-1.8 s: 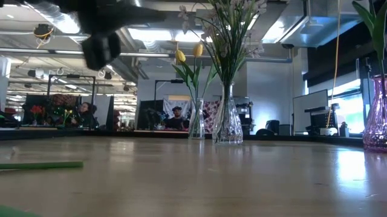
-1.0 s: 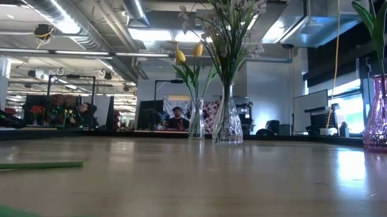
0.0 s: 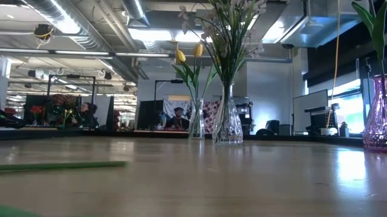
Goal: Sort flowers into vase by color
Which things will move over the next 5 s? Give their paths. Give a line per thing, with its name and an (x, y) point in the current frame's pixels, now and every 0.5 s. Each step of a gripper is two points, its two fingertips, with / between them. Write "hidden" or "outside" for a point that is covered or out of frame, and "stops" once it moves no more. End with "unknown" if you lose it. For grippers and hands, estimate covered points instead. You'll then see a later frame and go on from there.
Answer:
dark red tulip: (62, 166) (122, 159) (183, 152) (210, 150) (210, 151) (207, 153) hidden hidden hidden hidden hidden
robot's left gripper: outside (165, 87)/(165, 87) (245, 98)/(257, 92) (192, 11)/outside (107, 57)/(108, 48) (120, 58)/(123, 51) outside outside (219, 13)/(226, 4) outside outside
robot's right gripper: outside outside outside outside (209, 123)/(205, 120) (209, 170)/(205, 164) outside outside outside outside outside

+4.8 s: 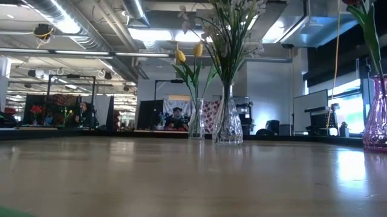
dark red tulip: hidden hidden (351, 27) (354, 35) stops
dark red tulip: (13, 212) (13, 212) (13, 212) (13, 212) (13, 212) (13, 212) (13, 212) (16, 212) (154, 169) (167, 157) (156, 156)
robot's left gripper: outside outside (179, 21)/(185, 17) (192, 27)/(196, 16) outside outside outside outside (196, 119)/(202, 118) outside outside
robot's right gripper: outside outside outside/(344, 7) outside outside outside outside outside outside outside (231, 74)/(202, 81)

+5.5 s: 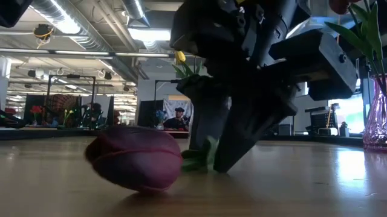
dark red tulip: (154, 158) (209, 27) hidden hidden hidden (370, 18) (369, 22) (368, 28) (367, 34) (367, 38) (368, 39)
robot's left gripper: outside outside outside (211, 13)/(219, 3) (218, 29)/(225, 24) (210, 31)/(218, 27) (212, 34)/(220, 30) (222, 28)/(229, 23) (232, 9)/(239, 2) outside (162, 22)/(164, 16)
robot's right gripper: (215, 169)/(192, 160) (208, 64)/(204, 67) outside outside outside outside outside outside outside outside/(374, 15) outside

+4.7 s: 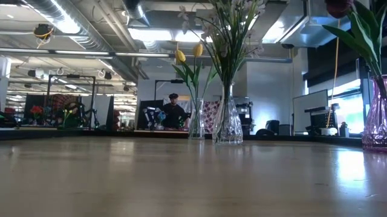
robot's left gripper: outside (168, 46)/(170, 41) (144, 54)/(144, 49) (123, 51)/(122, 46) (113, 48)/(111, 42) (109, 42)/(106, 36) (103, 40)/(98, 35) (100, 35)/(94, 29) (101, 36)/(96, 30) (107, 47)/(104, 43) (102, 53)/(100, 50)
robot's right gripper: outside/(382, 20) outside outside outside outside (322, 32)/(322, 32) (328, 73)/(328, 73) (304, 81)/(304, 81) (301, 80)/(301, 80) stops

